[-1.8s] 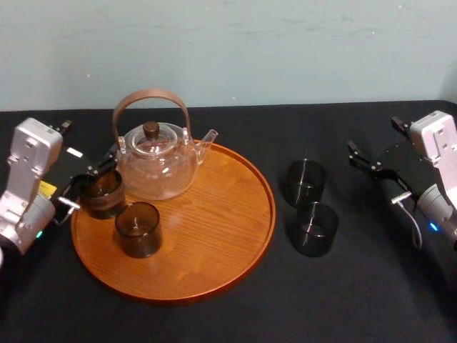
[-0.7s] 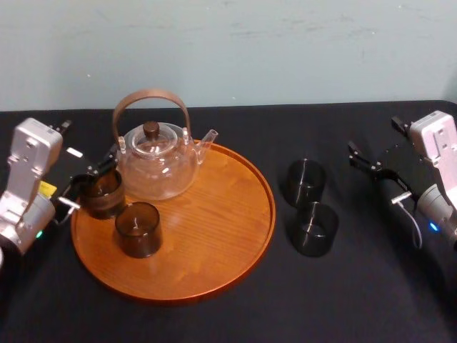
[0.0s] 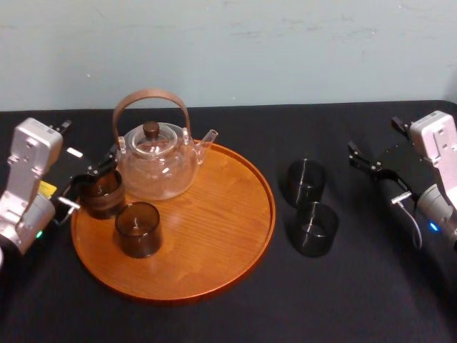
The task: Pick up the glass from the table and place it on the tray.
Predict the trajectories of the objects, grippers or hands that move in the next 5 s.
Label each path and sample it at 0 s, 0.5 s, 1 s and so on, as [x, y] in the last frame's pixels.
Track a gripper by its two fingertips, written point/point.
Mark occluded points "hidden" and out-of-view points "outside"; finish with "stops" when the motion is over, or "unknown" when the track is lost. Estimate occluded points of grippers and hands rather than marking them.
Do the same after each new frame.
robot's right gripper: [352, 138]/[393, 117] [347, 145]/[388, 121] [330, 176]/[369, 146] [321, 204]/[358, 171] [314, 222]/[348, 189] [317, 230]/[350, 198] [316, 237]/[348, 206] [311, 234]/[342, 206] [303, 232]/[333, 205] [296, 231]/[326, 205] [297, 231]/[326, 205]

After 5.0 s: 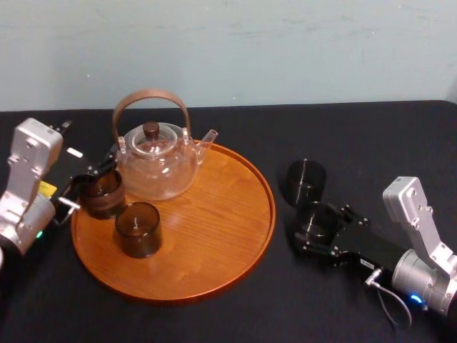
smoky glass cup: [315, 229] [315, 229] [315, 229] [315, 229] [301, 221] [261, 219] [225, 225] [214, 231] [214, 236] stops
robot's right gripper: [297, 231]/[326, 205] [295, 232]/[324, 206] [295, 232]/[324, 206] [296, 231]/[322, 208] [287, 226]/[313, 202] [234, 223]/[259, 193] [202, 232]/[227, 202] [195, 238]/[220, 208] [194, 239]/[219, 209] [193, 241]/[221, 208] [209, 216]/[238, 179]

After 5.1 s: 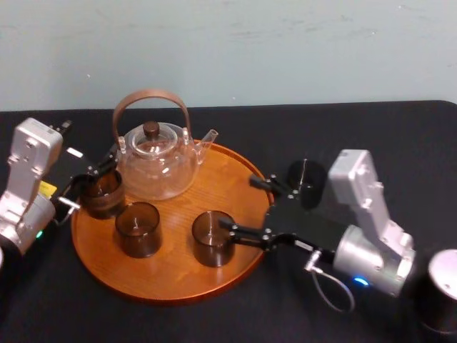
robot's right gripper: [219, 212]/[249, 176] [299, 208]/[330, 180] [329, 202]/[361, 179] [320, 188]/[353, 169] [301, 189]/[332, 169] [293, 180]/[324, 160] [286, 179]/[316, 159] [286, 179]/[316, 160] [288, 178]/[315, 160] [288, 178]/[315, 160] [288, 172]/[316, 153]

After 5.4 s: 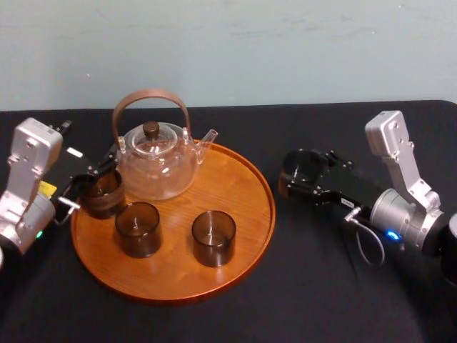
smoky glass cup: [300, 175] [277, 174] [254, 172] [240, 175] [236, 183] [236, 186] stops
robot's right gripper: [283, 171]/[311, 150] [256, 173]/[283, 150] [234, 171]/[261, 146] [223, 174]/[249, 149] [217, 184]/[243, 158] [217, 182]/[243, 157] [216, 183]/[245, 155] [219, 172]/[248, 144] [255, 159]/[286, 131] [321, 155]/[355, 134] [326, 157]/[361, 137]

